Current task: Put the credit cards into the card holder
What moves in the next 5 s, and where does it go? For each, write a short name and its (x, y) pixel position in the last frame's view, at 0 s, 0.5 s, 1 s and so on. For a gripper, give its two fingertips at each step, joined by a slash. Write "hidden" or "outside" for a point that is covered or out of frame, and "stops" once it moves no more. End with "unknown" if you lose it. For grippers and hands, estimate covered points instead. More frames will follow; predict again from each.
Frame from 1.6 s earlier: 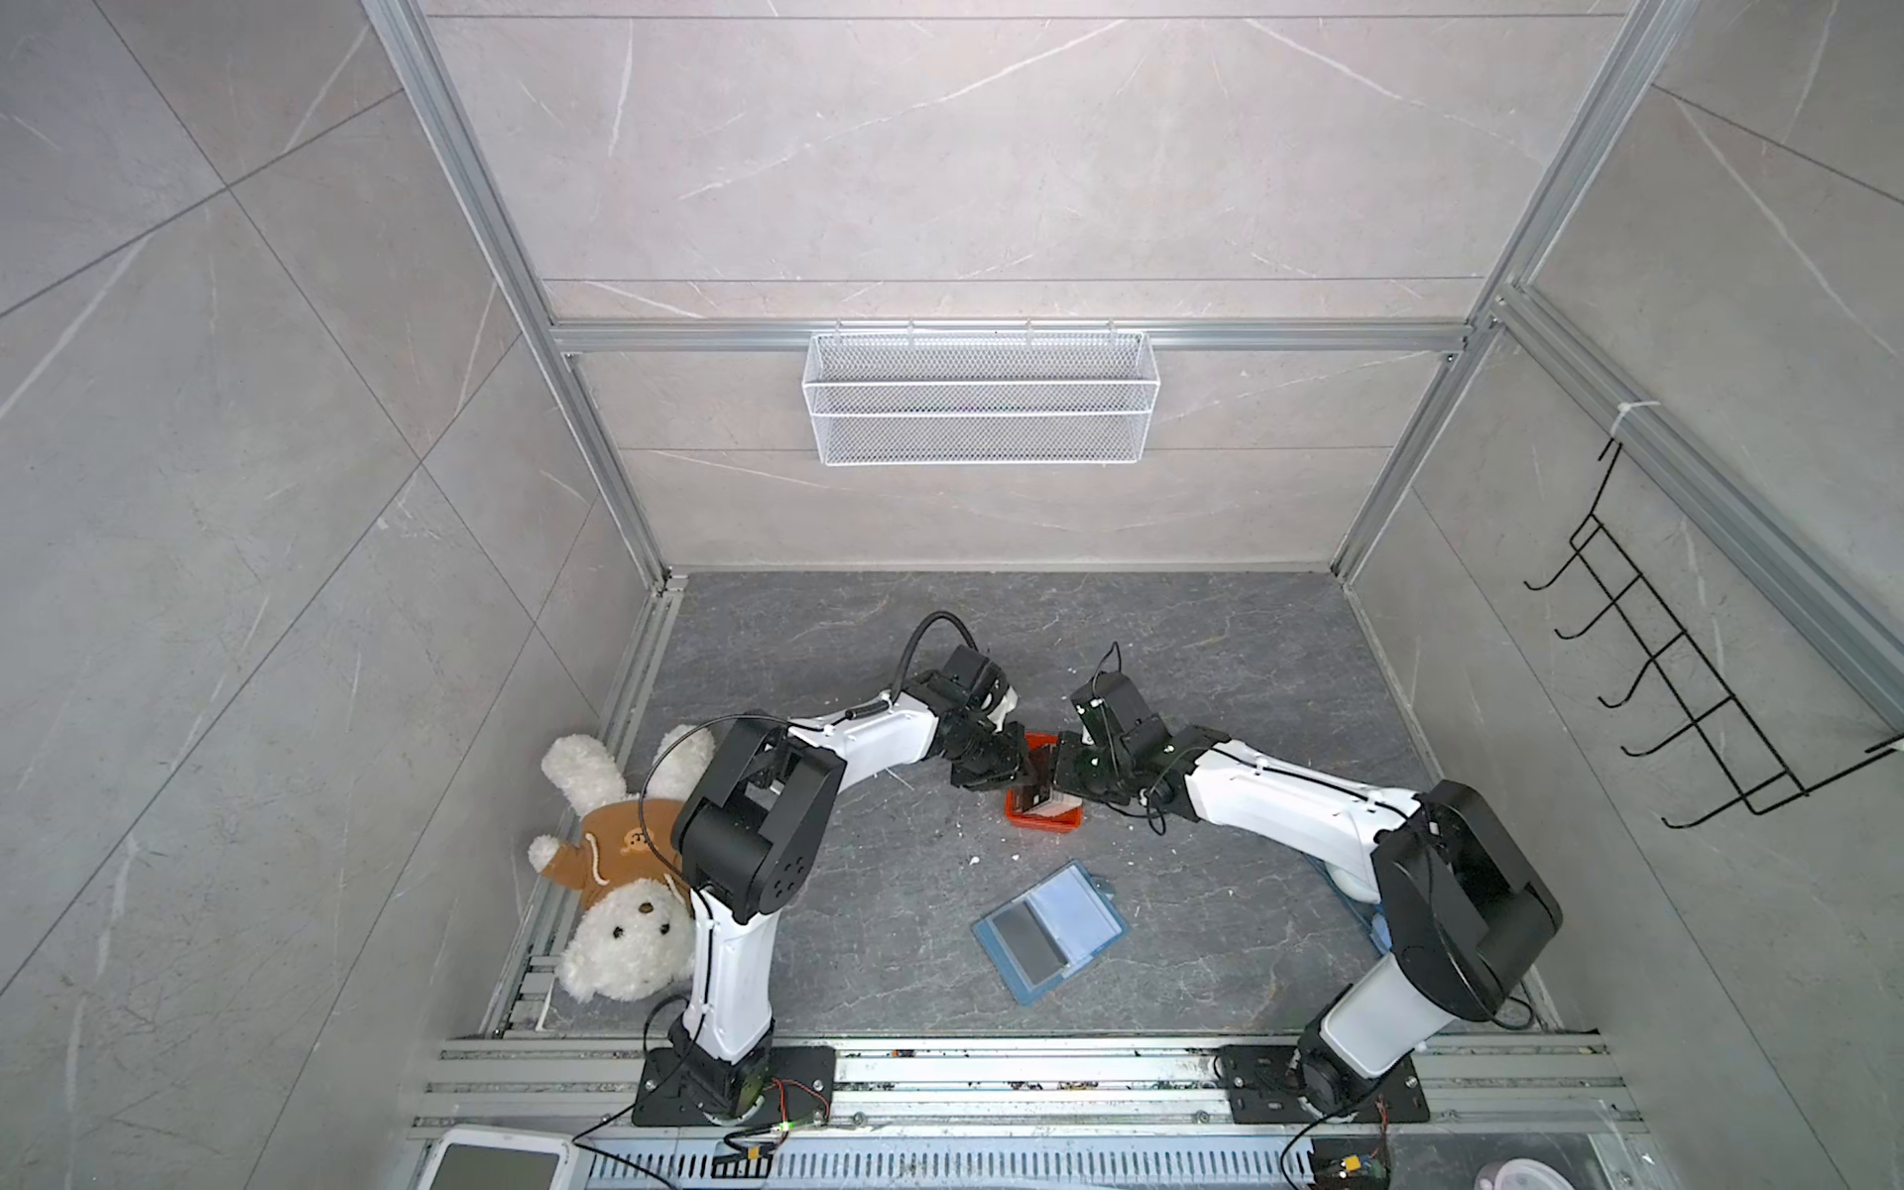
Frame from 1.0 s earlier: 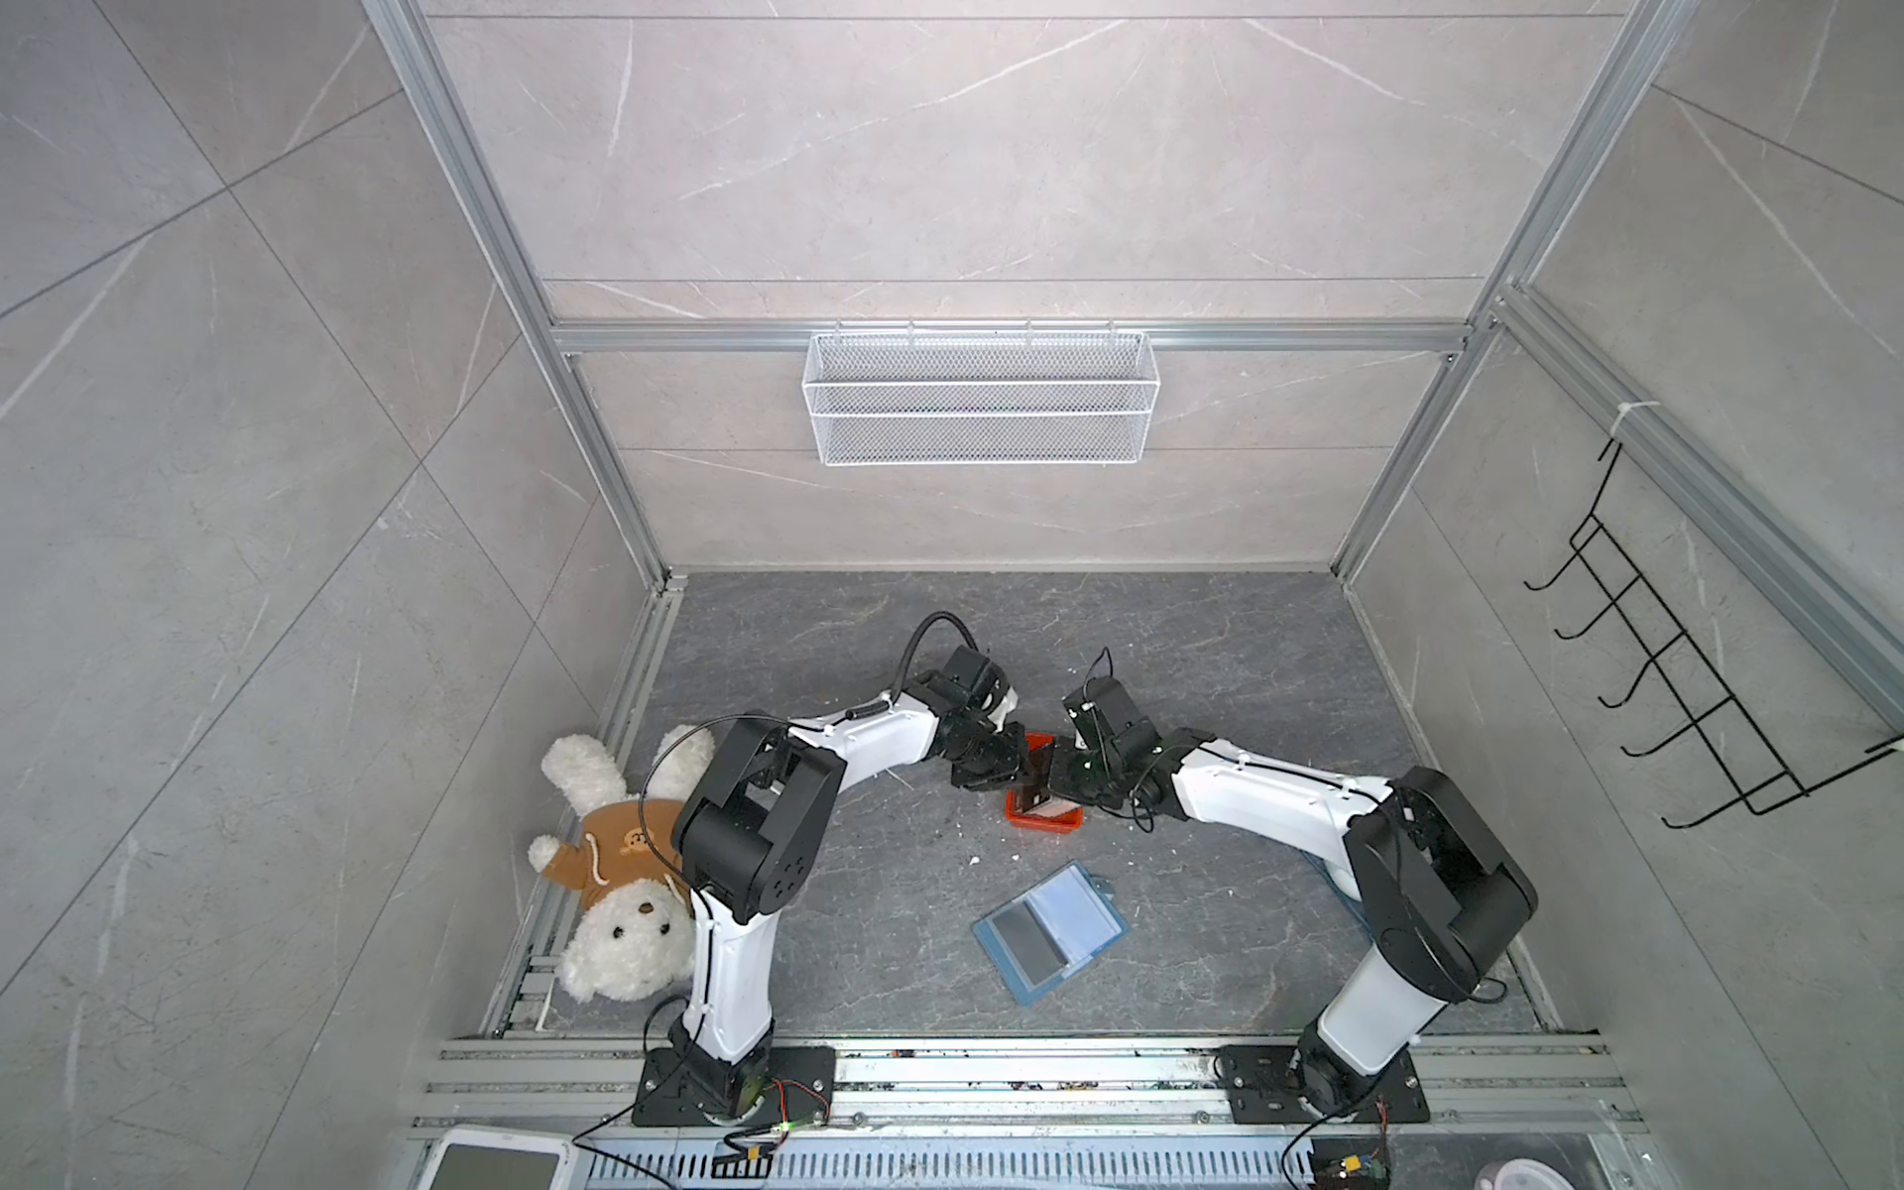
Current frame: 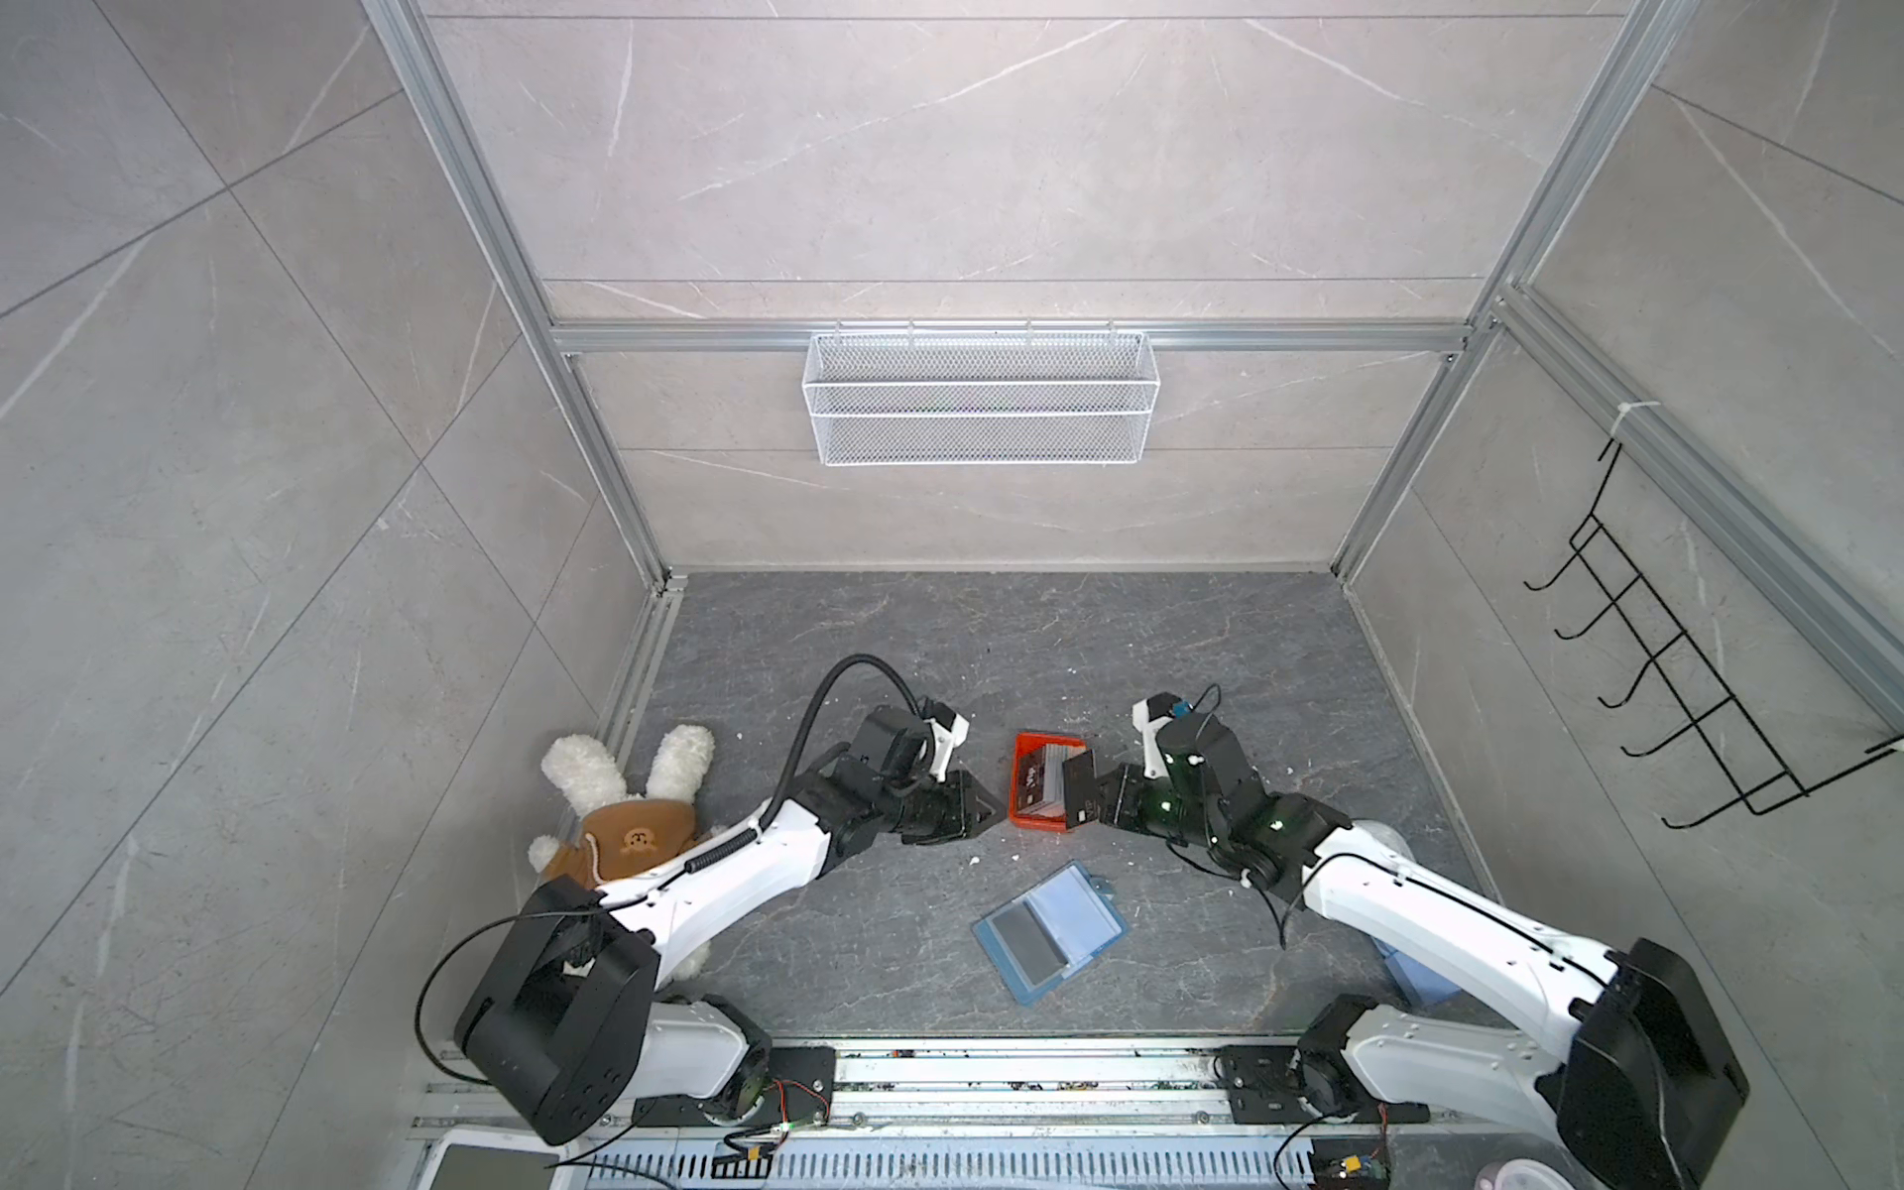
plain black credit card: (1080, 785) (1086, 814) (1092, 842) (1079, 837) (1068, 833) (1060, 836) (1038, 837) (1021, 839) (1020, 856) (1023, 878) (1022, 889)
left gripper: (1003, 818)/(1003, 803) (1025, 834)/(1022, 820) (1047, 851)/(1041, 836) (1052, 851)/(1047, 830) (1056, 845)/(1053, 824) (1048, 840)/(1048, 834) (1026, 843)/(1026, 837) (1010, 845)/(1010, 839) (1008, 864)/(1008, 859) (1009, 887)/(1009, 881) (1007, 898)/(1007, 892)
right gripper: (1089, 800)/(1089, 791) (1098, 824)/(1098, 817) (1107, 848)/(1107, 842) (1095, 842)/(1096, 833) (1089, 842)/(1092, 824) (1089, 874)/(1091, 854) (1078, 946)/(1078, 934) (1055, 983)/(1055, 971) (1040, 955)/(1040, 943) (1080, 922)/(1080, 910) (1101, 921)/(1101, 909)

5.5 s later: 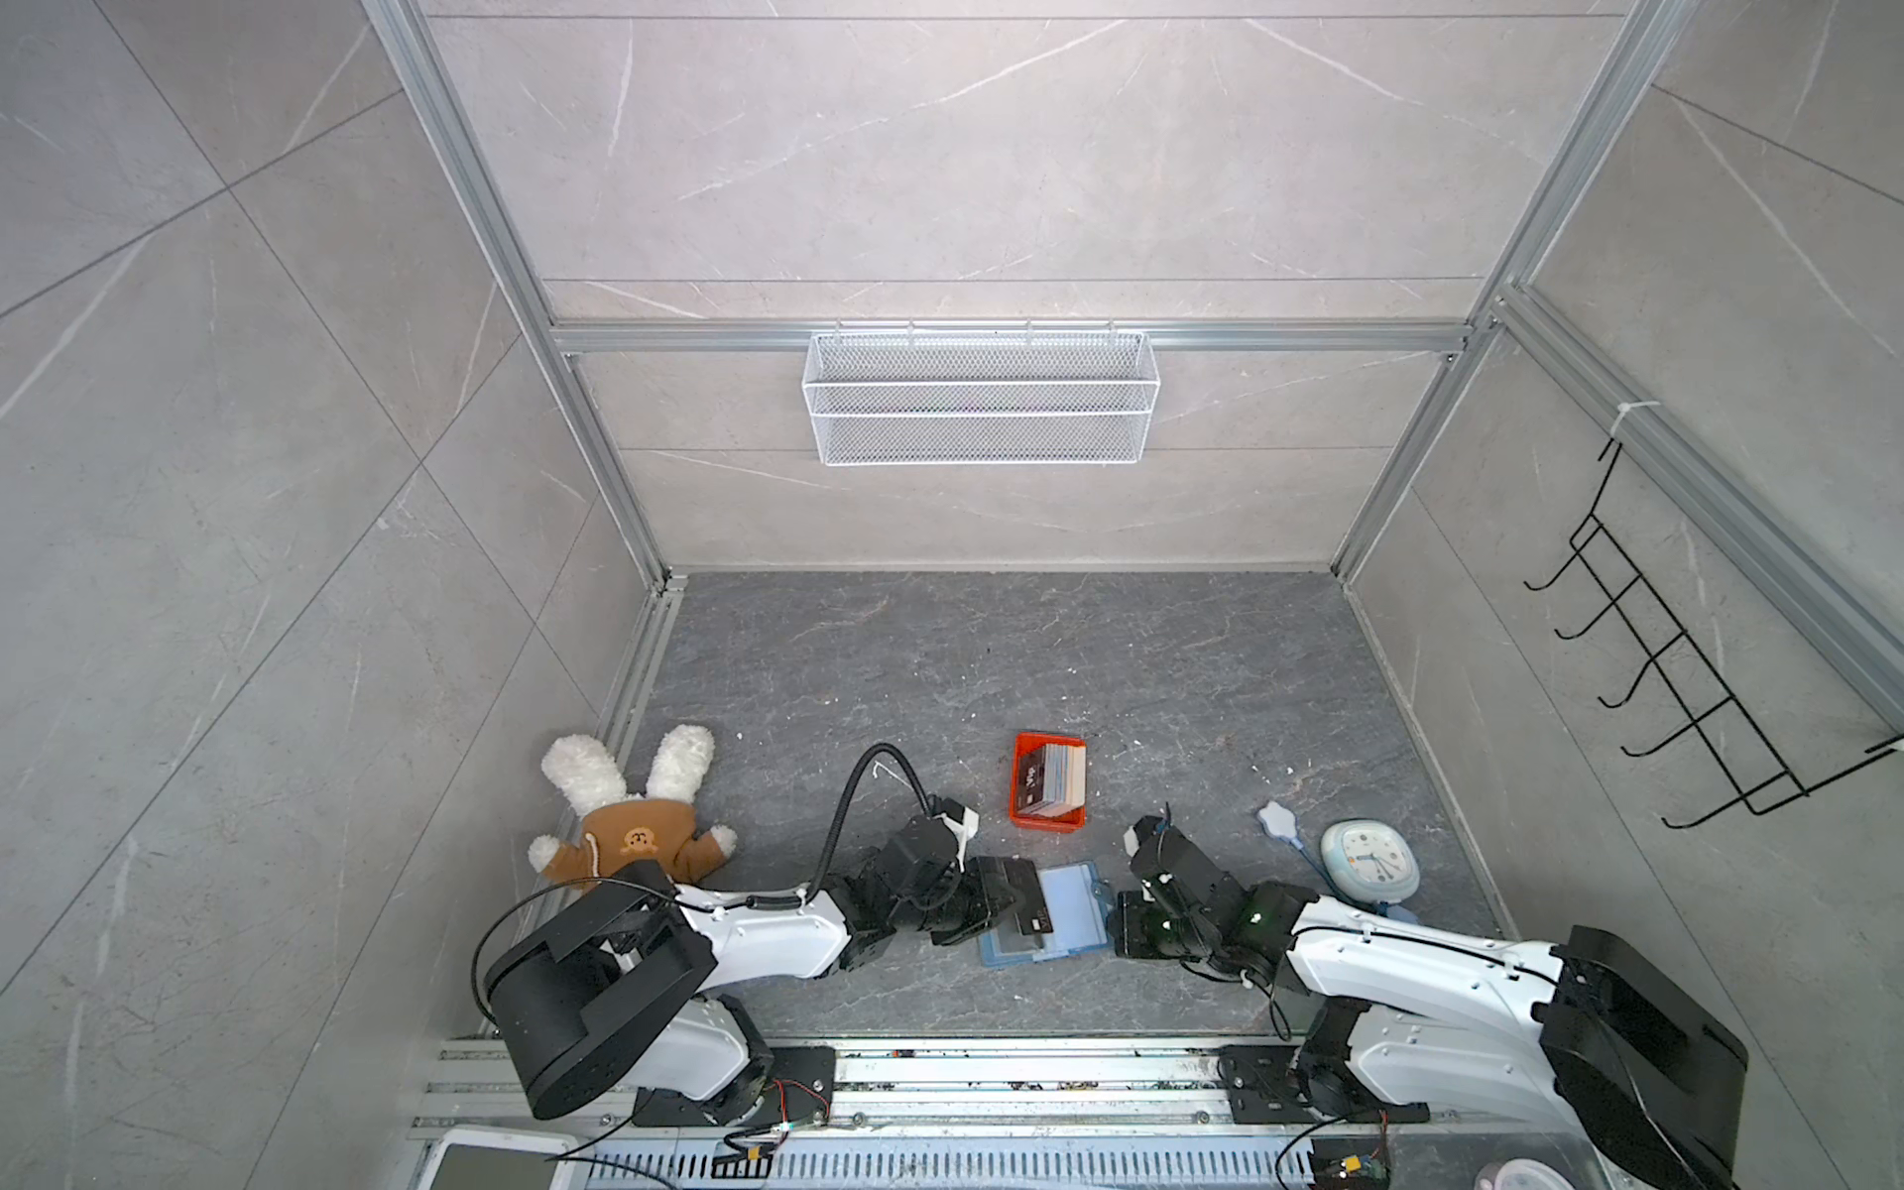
plain black credit card: (1020, 895) (1026, 907) (1032, 910) (1041, 907) (1038, 907) (1038, 907) (1038, 907) (1047, 906) (1054, 904) stops
left gripper: (1006, 904)/(1006, 898) (1011, 913)/(1011, 907) (1017, 916)/(1017, 910) (1026, 910)/(1026, 904) (1023, 910)/(1023, 904) (1020, 910)/(1020, 904) (1023, 910)/(1023, 904) (1032, 909)/(1032, 903) stops

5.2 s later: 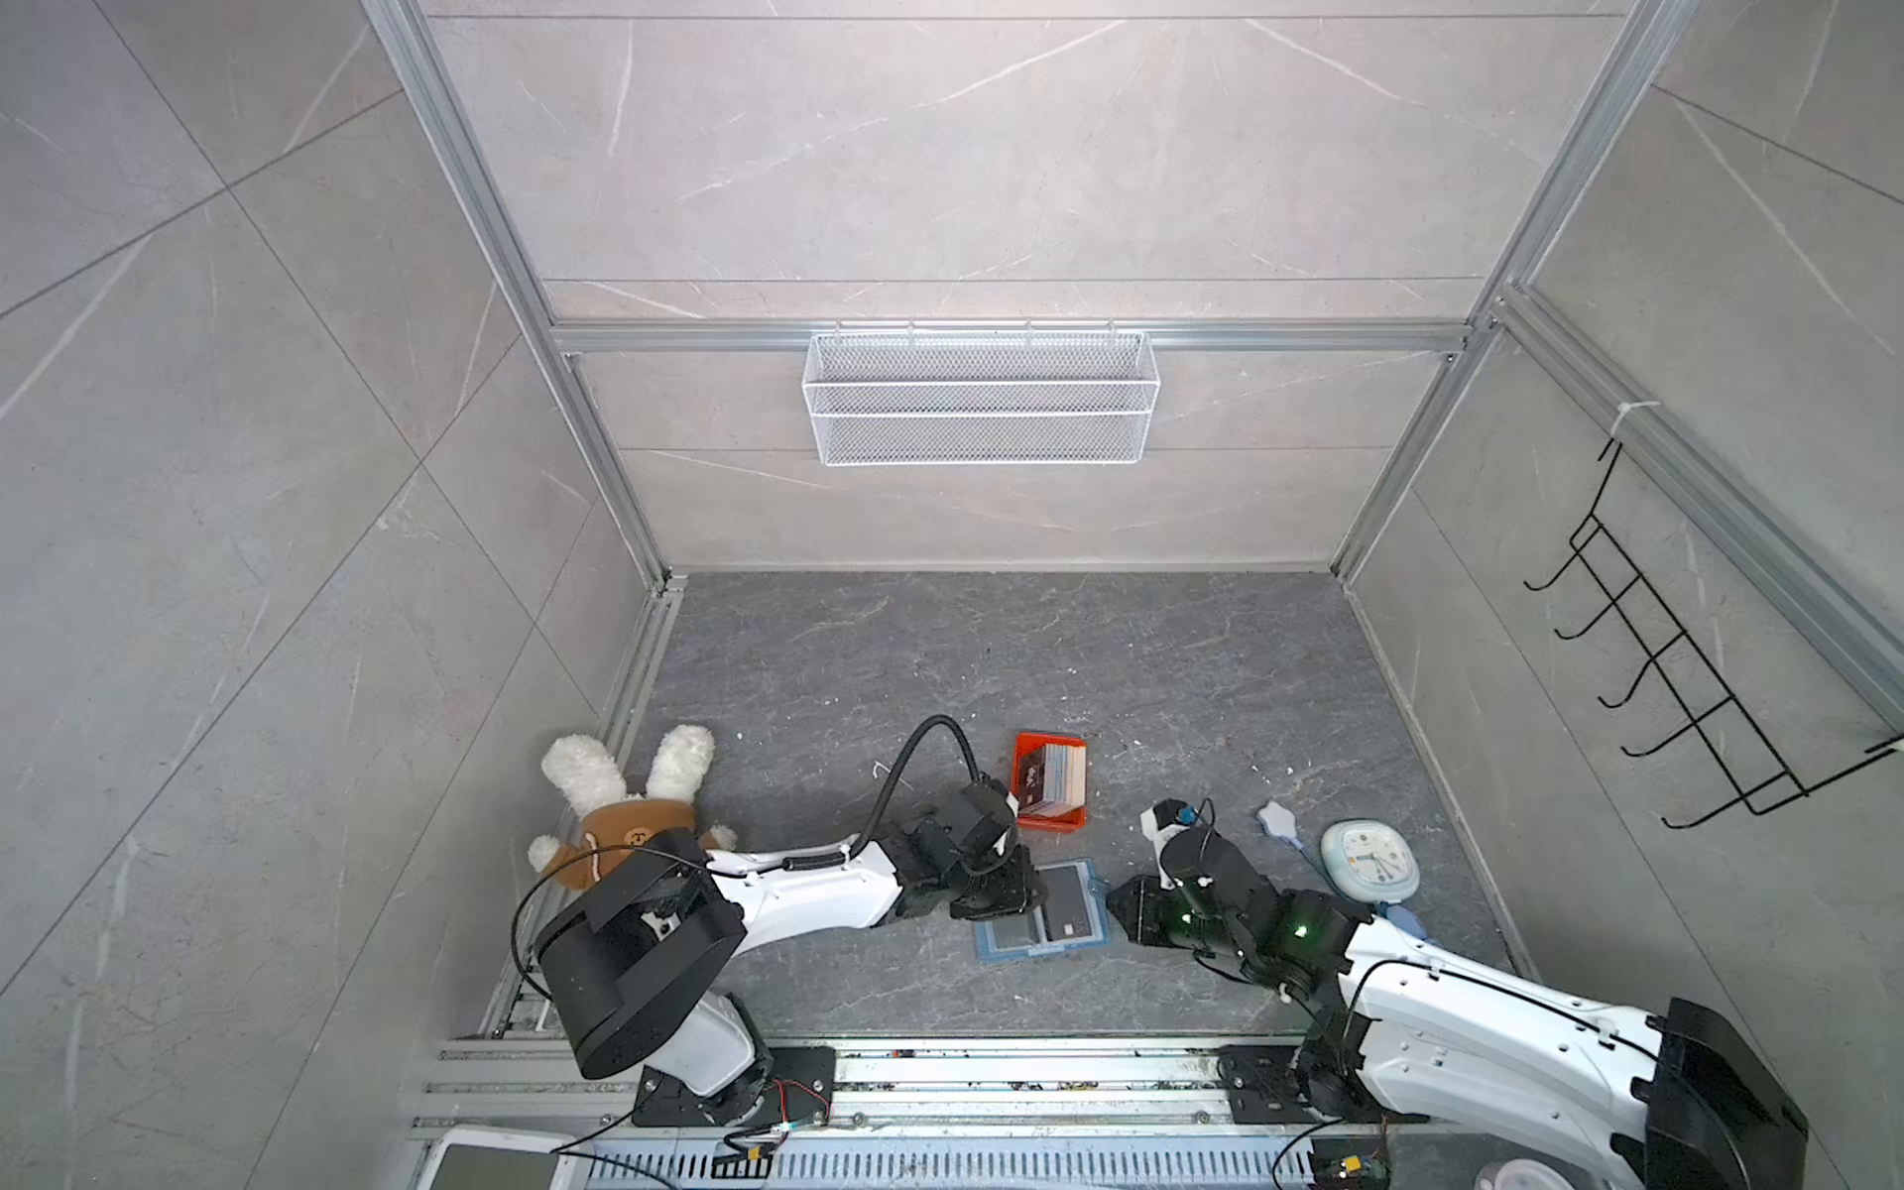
left gripper: (1038, 907)/(1035, 892) (1038, 912)/(1038, 900) (1043, 913)/(1043, 904) (1044, 913)/(1044, 904) (1044, 913)/(1044, 904) (1042, 910)/(1042, 901) (1037, 904)/(1037, 895) (1015, 888)/(1015, 877) (991, 881)/(991, 869) (985, 890)/(985, 878) (980, 872)/(980, 860)
right gripper: (1107, 907)/(1107, 895) (1093, 907)/(1093, 895) (1086, 907)/(1086, 895) (1081, 910)/(1081, 900) (1078, 910)/(1078, 901) (1075, 910)/(1075, 901) (1072, 910)/(1072, 901) (1042, 910)/(1042, 901) (1014, 913)/(1014, 904) (1059, 893)/(1059, 882) (1074, 866)/(1074, 854)

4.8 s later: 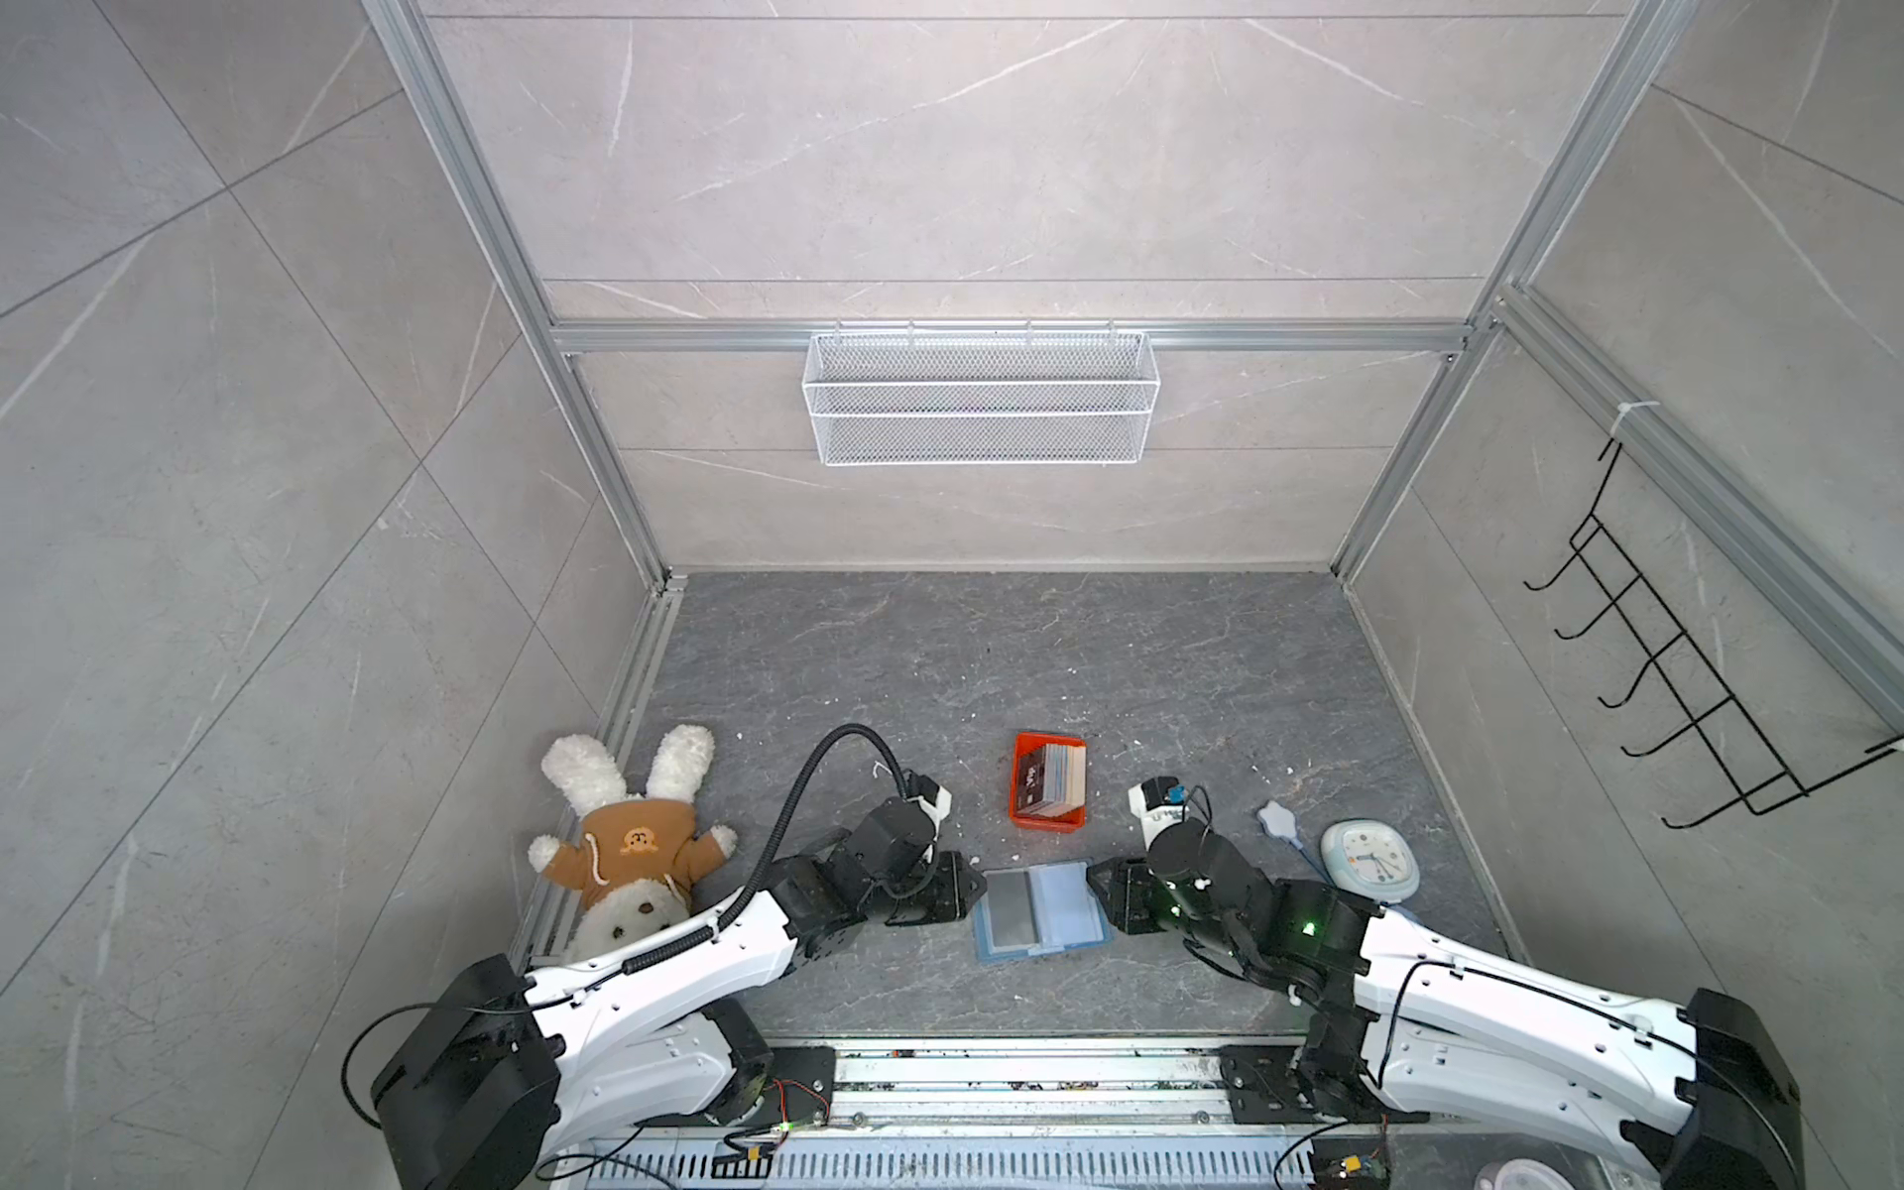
left gripper: (982, 895)/(982, 884) (985, 838)/(985, 826) (1009, 794)/(1009, 779) (1013, 773)/(1013, 758) (1023, 785)/(1023, 771) stops
right gripper: (1086, 881)/(1086, 869) (1063, 840)/(1063, 827) (1061, 790)/(1064, 774) (1044, 771)/(1050, 753) (1044, 773)/(1047, 753) (1046, 777)/(1049, 756) (1046, 783)/(1049, 762) stops

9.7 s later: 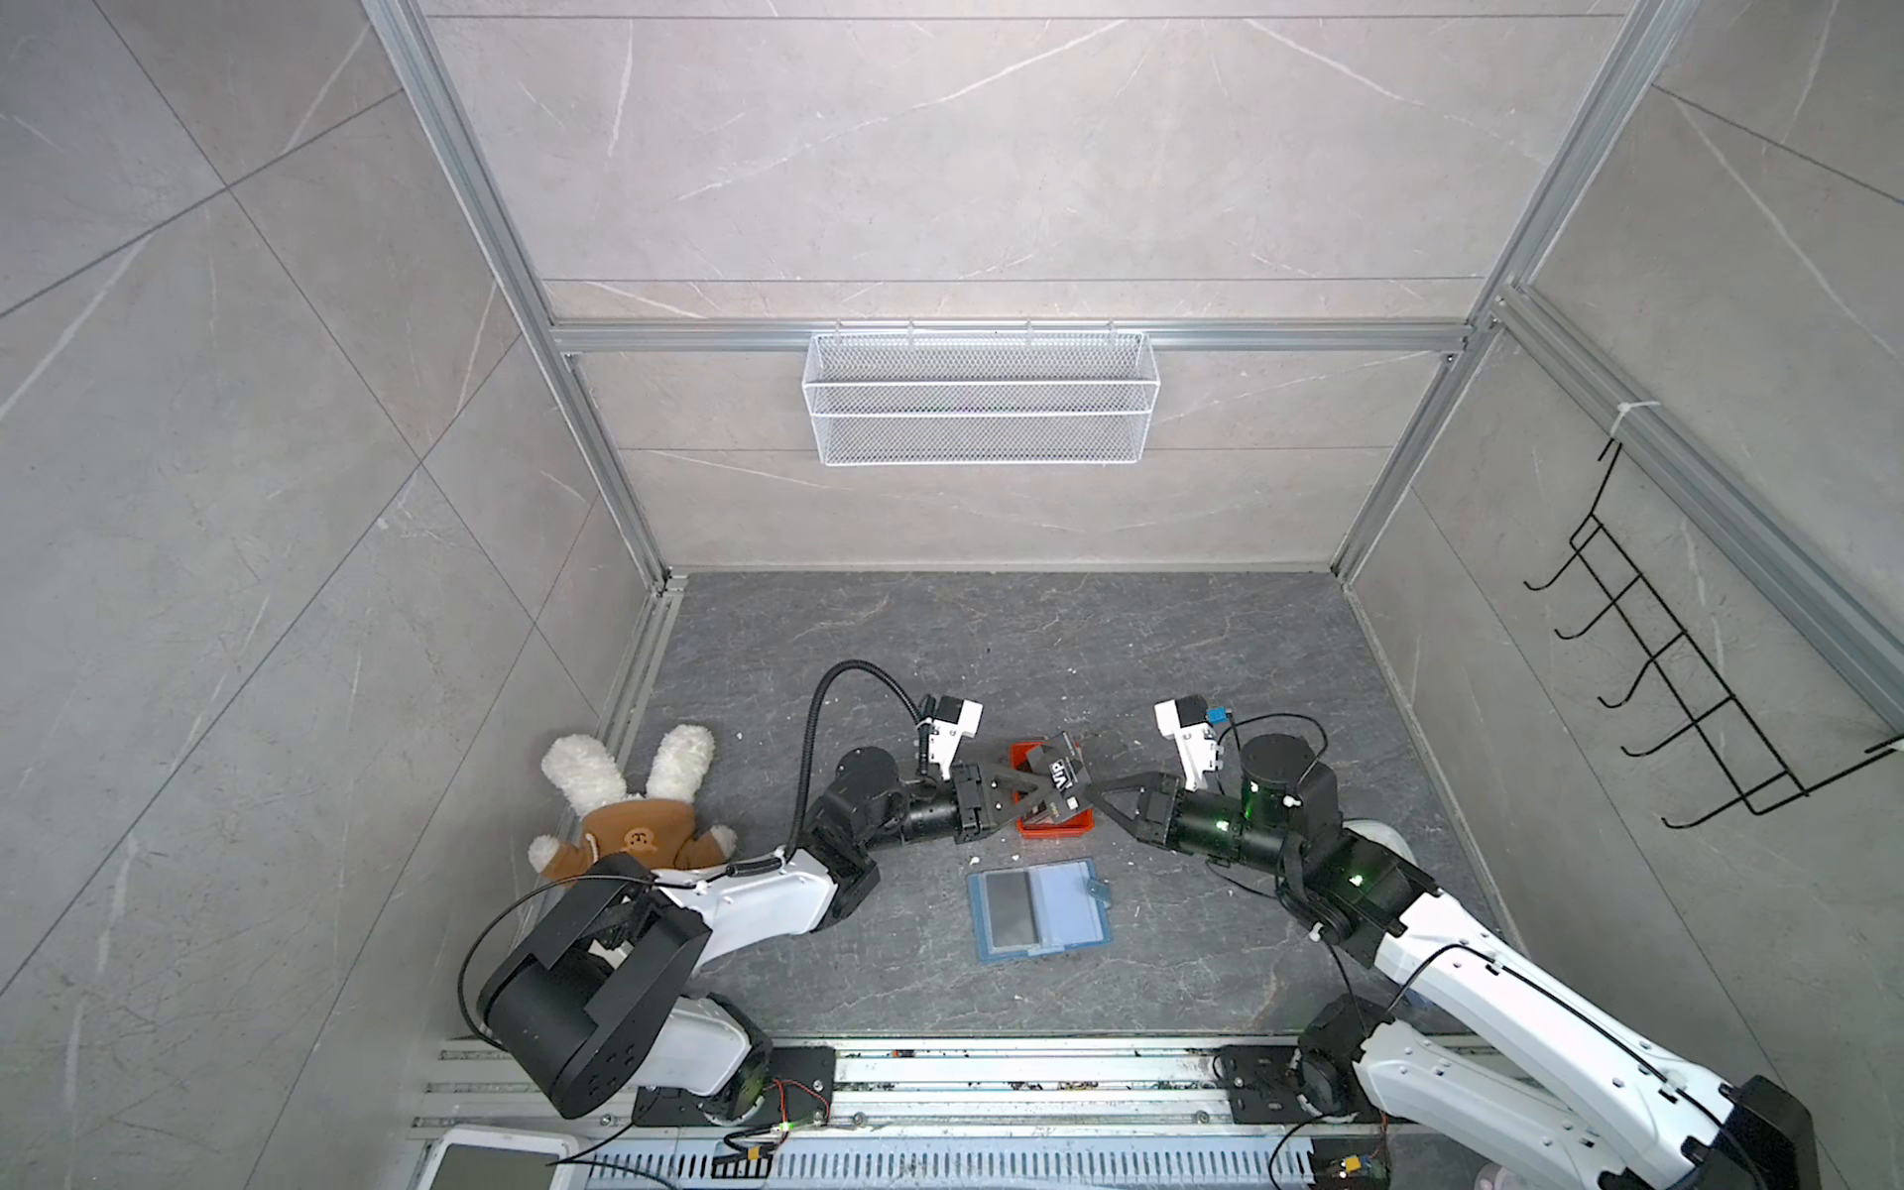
black VIP credit card: (1059, 773) (1056, 776) (1047, 804) (1033, 858) (1020, 881) (1013, 890) (1010, 893) (1011, 898) (1018, 903) stops
left gripper: (1041, 806)/(1038, 776) (1044, 797)/(1041, 773) (1029, 818)/(1029, 809) (1015, 868)/(1015, 862) (1004, 892)/(1004, 886) (998, 901)/(998, 895) (995, 905)/(995, 899) (997, 910)/(997, 904) (1003, 912)/(1003, 907) stops
right gripper: (1080, 791)/(1080, 785) (1077, 800)/(1077, 794) (1078, 828)/(1080, 816) (1093, 873)/(1096, 861) (1098, 908)/(1099, 896) (1101, 924)/(1101, 912) stops

